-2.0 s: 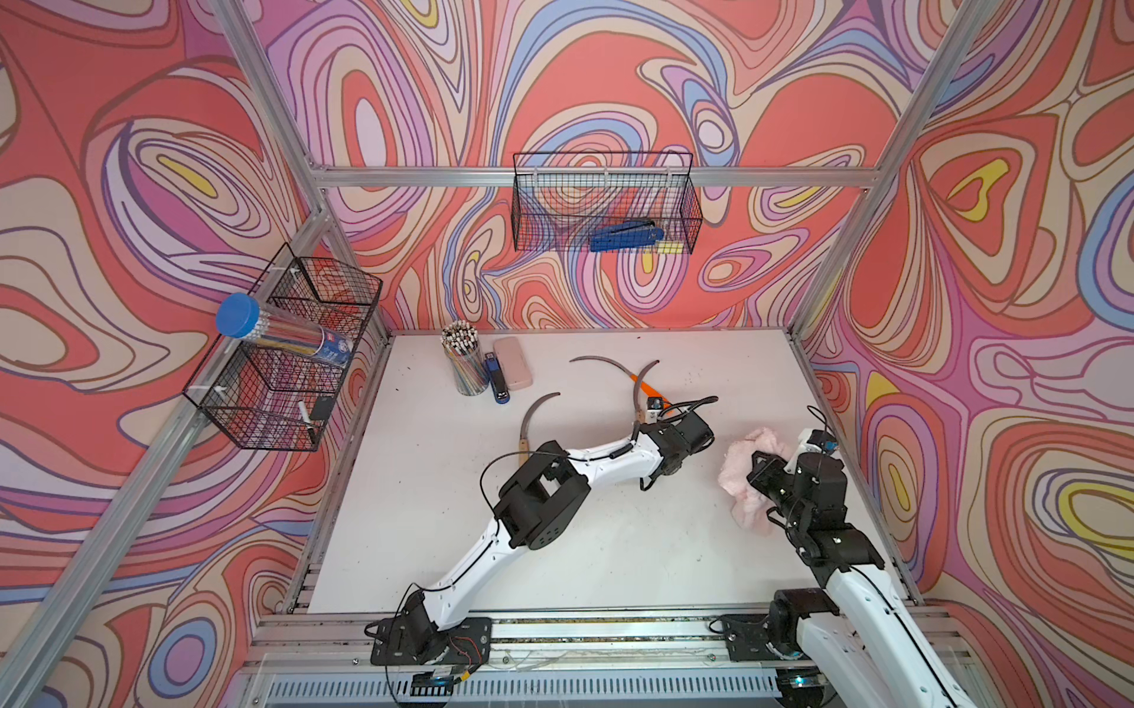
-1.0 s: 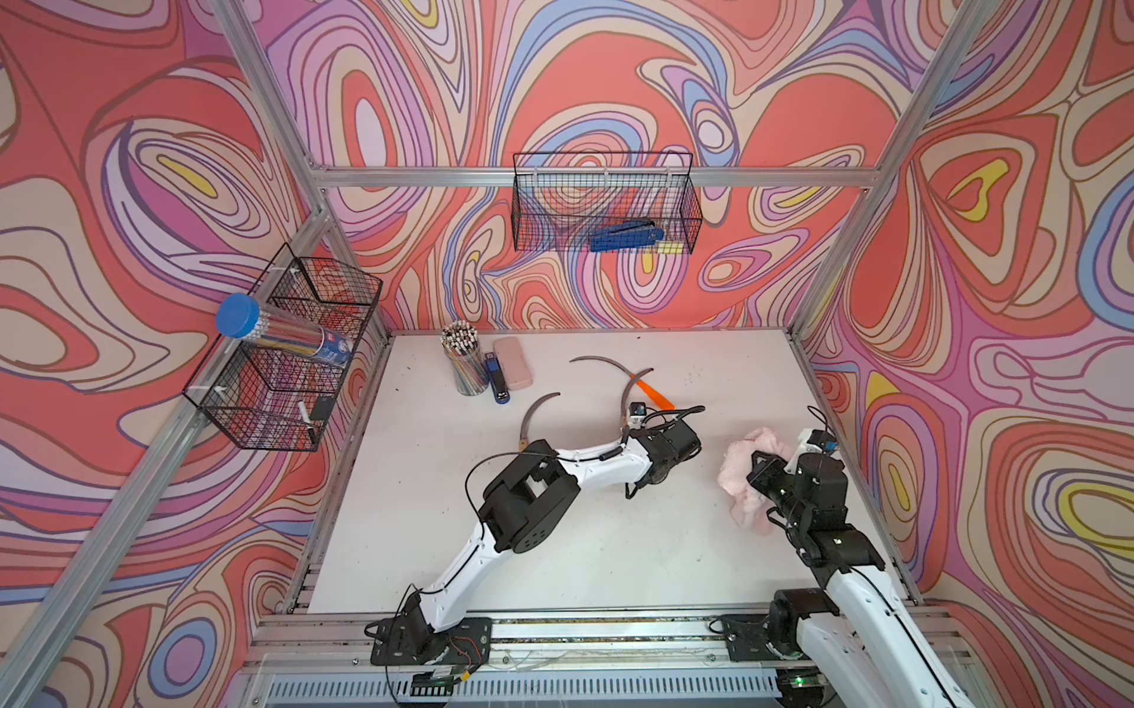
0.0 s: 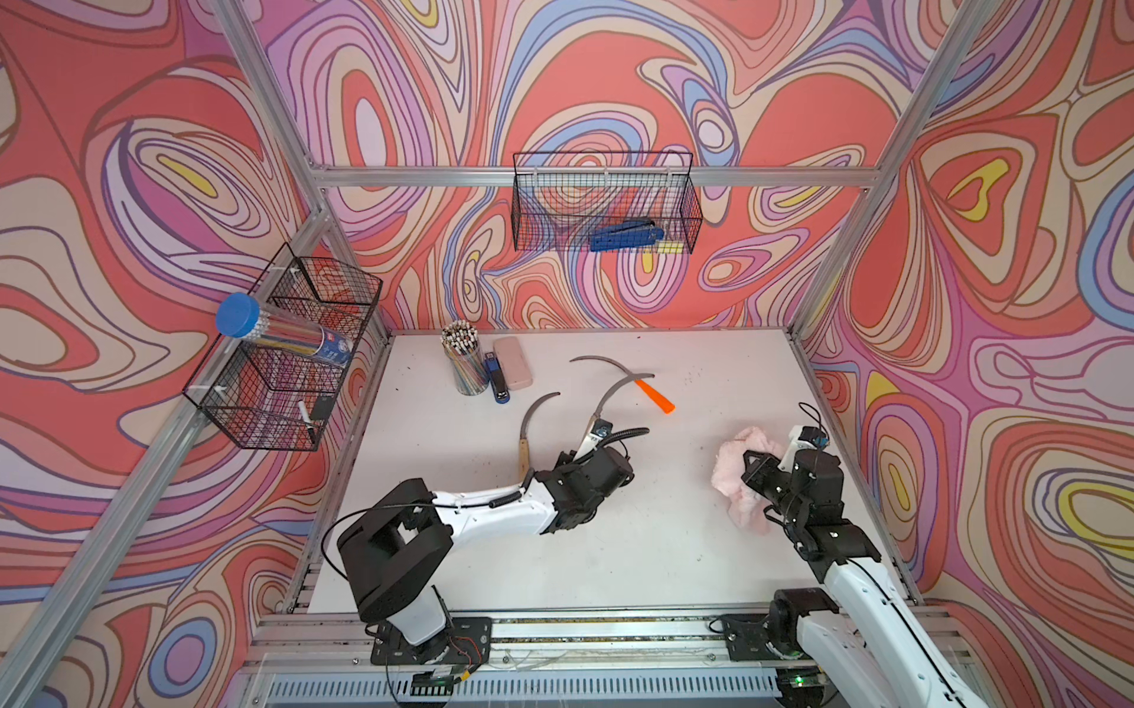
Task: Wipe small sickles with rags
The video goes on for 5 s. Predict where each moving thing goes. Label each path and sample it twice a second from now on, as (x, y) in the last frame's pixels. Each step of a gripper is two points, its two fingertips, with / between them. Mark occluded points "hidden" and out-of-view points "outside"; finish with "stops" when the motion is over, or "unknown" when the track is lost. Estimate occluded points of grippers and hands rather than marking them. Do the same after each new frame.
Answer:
wooden-handled sickle: (608, 404) (611, 428) (605, 432) (598, 434) stops
pink rag: (744, 474) (687, 428) (615, 415) (591, 412) (590, 419) (592, 420) (620, 412) (649, 411) (659, 419) (657, 423) (648, 427)
robot's left gripper: (577, 455)/(586, 459) (571, 473)/(579, 478) (566, 482)/(574, 488) (562, 472)/(571, 477) (560, 473)/(569, 478) (558, 475)/(567, 480) (555, 481)/(564, 485) (559, 485)/(567, 488) (547, 489)/(571, 498) (551, 490)/(571, 497) (559, 490)/(567, 493)
robot's right gripper: (748, 454)/(751, 456) (684, 415)/(688, 416) (598, 397)/(602, 396) (589, 403)/(593, 402) (588, 406)/(592, 406) (588, 410)/(592, 410) (595, 405)/(599, 404) (656, 395)/(660, 395) (657, 406)/(661, 406) stops

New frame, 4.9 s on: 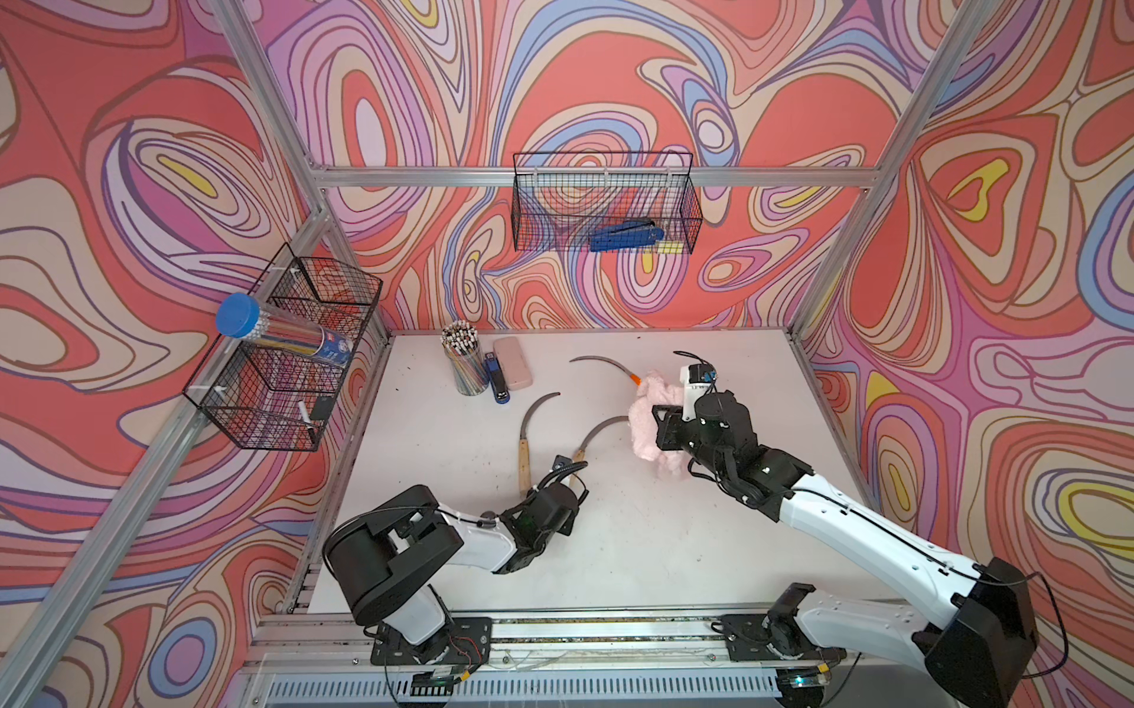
wooden-handled sickle: (595, 439) (587, 430) (588, 415) (579, 417) (568, 427) (566, 433) (564, 435) (558, 435) (558, 431) stops
pink rag: (657, 423) (590, 450) (581, 460) (581, 455) (580, 451) (576, 458) (582, 460) (573, 472) (577, 476) (580, 471) (582, 465)
robot's left gripper: (560, 490)/(567, 493) (560, 471)/(569, 475) (558, 463)/(566, 467) (551, 462)/(560, 466) (548, 458)/(557, 462) (544, 460)/(553, 464) (545, 459)/(554, 463) (535, 456)/(544, 460) (539, 456)/(548, 459) stops
robot's right gripper: (655, 408)/(659, 408) (579, 433)/(582, 432) (554, 456)/(557, 455) (569, 438)/(573, 437) (563, 445)/(567, 444) (552, 457)/(555, 455) (570, 441)/(574, 440) (547, 467)/(551, 465) (552, 470)/(556, 468) (566, 449)/(570, 448) (557, 472)/(561, 470)

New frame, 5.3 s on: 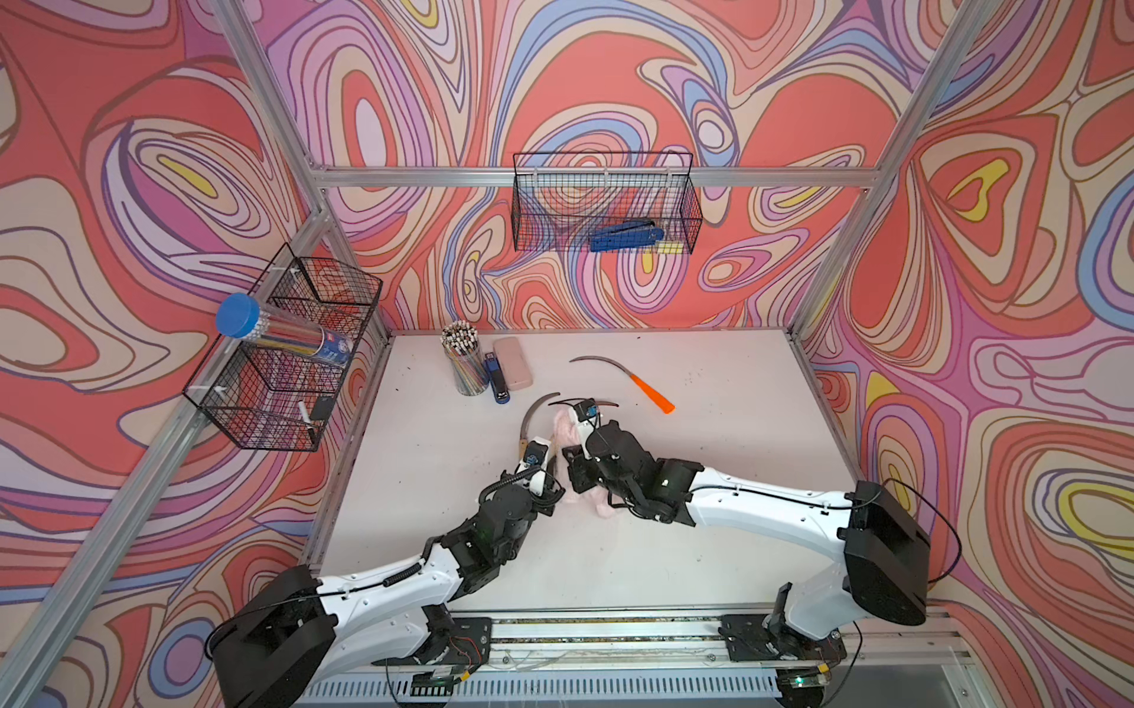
pink rag: (583, 462) (588, 404) (546, 405) (573, 416) (601, 426) (617, 426) (632, 417) (634, 367) (620, 340) (604, 380) (552, 396)
robot's right gripper: (565, 450)/(569, 448) (581, 395)/(586, 393) (534, 392)/(538, 391) (548, 401)/(552, 400) (600, 394)/(604, 393) (621, 395)/(625, 394) (635, 388)/(639, 387) (610, 358)/(614, 356) (616, 340)/(619, 339) (582, 380)/(586, 379) (556, 397)/(560, 395)

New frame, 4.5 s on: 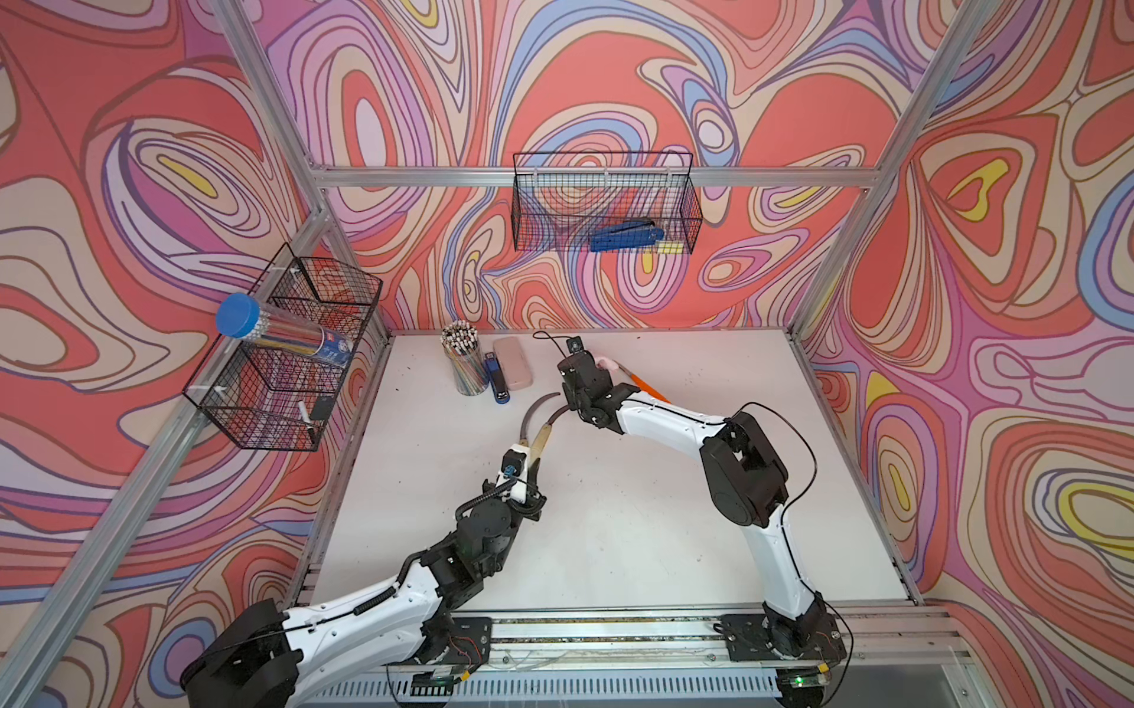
pink rag: (608, 379) (556, 395) (551, 407) (578, 415) (553, 418) (547, 414) (595, 428) (595, 431) (588, 429) (584, 428) (579, 427)
robot's right gripper: (583, 379)/(587, 377) (560, 395)/(564, 394) (534, 412)/(538, 411) (591, 390)/(595, 389) (546, 407)/(550, 406) (544, 406)/(548, 404) (591, 400)/(594, 400) (595, 388)/(599, 388) (543, 415)/(547, 413) (543, 413)/(547, 411) (573, 403)/(577, 403)

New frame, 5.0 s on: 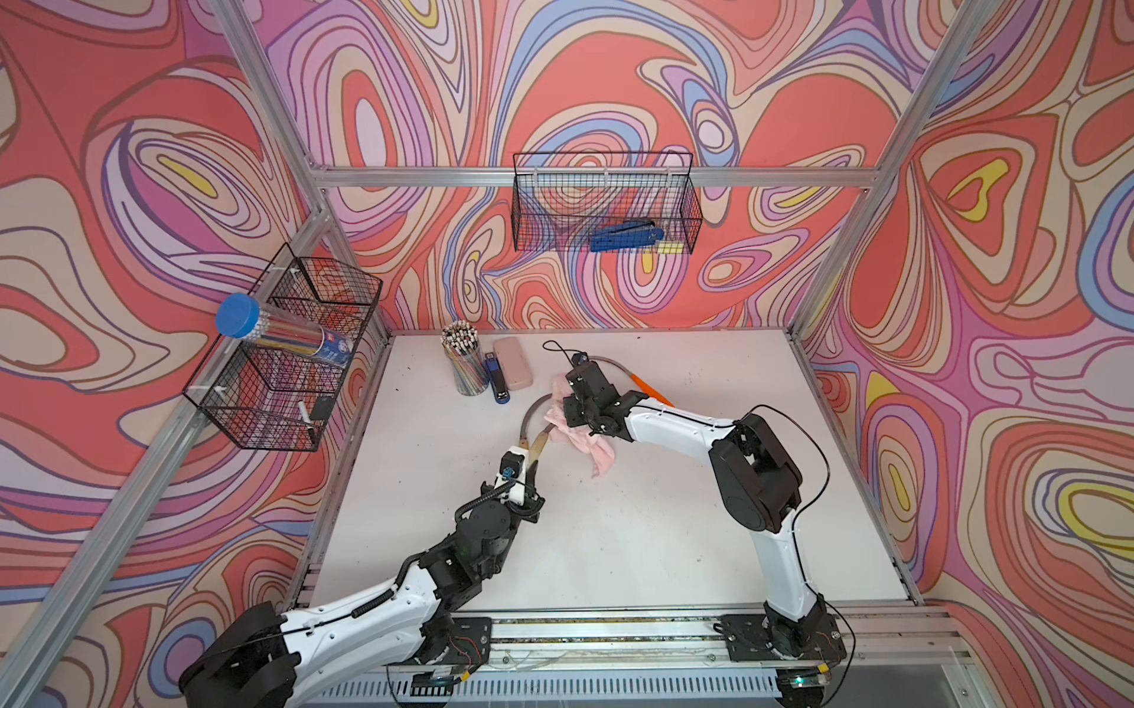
wooden-handled sickle: (551, 432) (551, 433) (552, 434) (555, 434) (556, 431) (555, 427) (550, 423) (547, 424) (561, 422) (570, 421) (582, 424)
pink rag: (579, 427) (554, 422) (573, 422) (596, 423) (606, 417) (617, 409) (636, 409) (683, 407) (667, 434) (648, 458) (614, 449)
robot's left gripper: (525, 458)/(535, 461) (523, 459)/(532, 461) (523, 458)/(533, 461) (527, 458)/(537, 461) (530, 459)/(539, 463) (527, 457)/(537, 460) (522, 457)/(531, 460) (520, 455)/(529, 457) (531, 458)/(540, 457) (535, 447)/(543, 444) (553, 441)/(562, 439)
robot's right gripper: (573, 403)/(577, 403) (536, 420)/(540, 418) (569, 406)/(573, 406) (600, 400)/(604, 400) (612, 395)/(615, 395) (617, 382)/(622, 381) (620, 388)/(624, 387) (669, 399)/(673, 399) (660, 422)/(665, 422) (649, 445)/(653, 444) (601, 443)/(605, 442)

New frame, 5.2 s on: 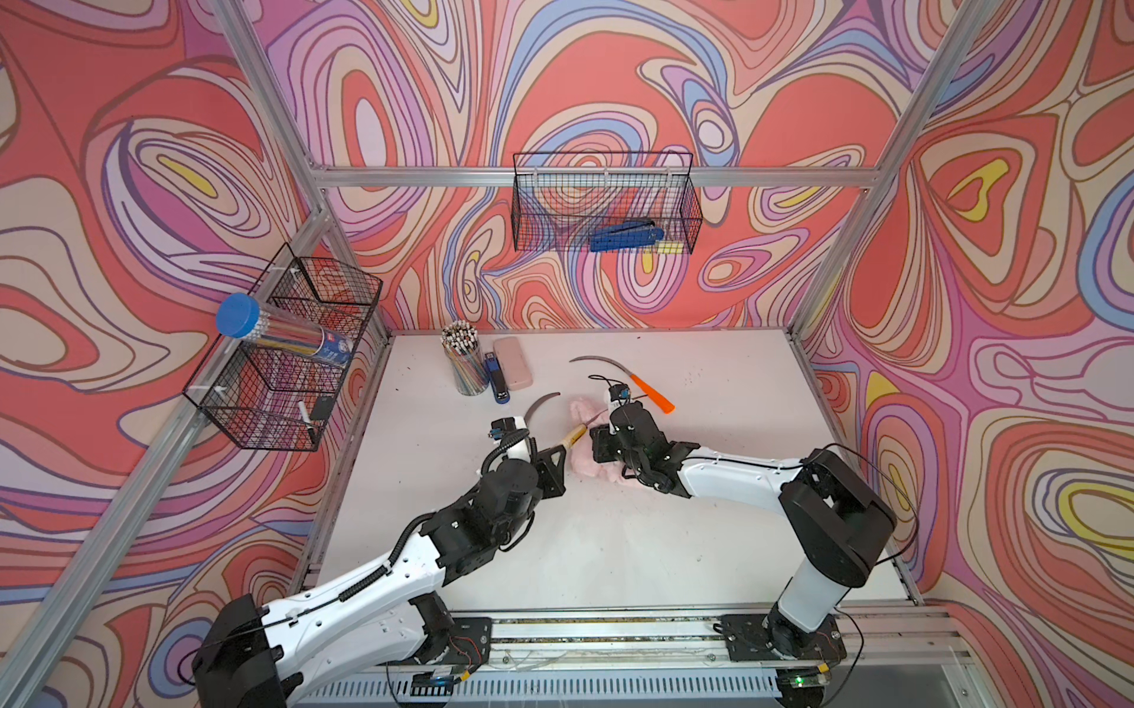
wooden-handled sickle: (588, 425) (585, 433) (585, 437) (582, 436) (580, 423) (578, 402) (580, 390) stops
pink rag: (599, 442) (595, 442) (597, 444) (598, 444) (611, 448) (633, 453) (607, 474) (594, 484) (587, 484) (579, 485) (566, 498)
robot's left gripper: (554, 451)/(562, 449) (554, 479)/(562, 477) (572, 486)/(579, 484) (575, 491)/(582, 488) (573, 479)/(579, 477) (566, 462)/(571, 458) (578, 451)/(581, 447) (576, 438)/(579, 434) (574, 439)/(577, 434) (569, 450)/(573, 447) (569, 451)/(573, 448)
robot's right gripper: (592, 432)/(596, 431) (583, 430)/(587, 430) (588, 435)/(591, 434) (580, 433)/(584, 432) (601, 425)/(604, 424) (623, 436)/(627, 436) (601, 468)/(604, 467) (582, 485)/(586, 483) (570, 466)/(574, 465) (565, 475)/(568, 474) (553, 490)/(557, 488)

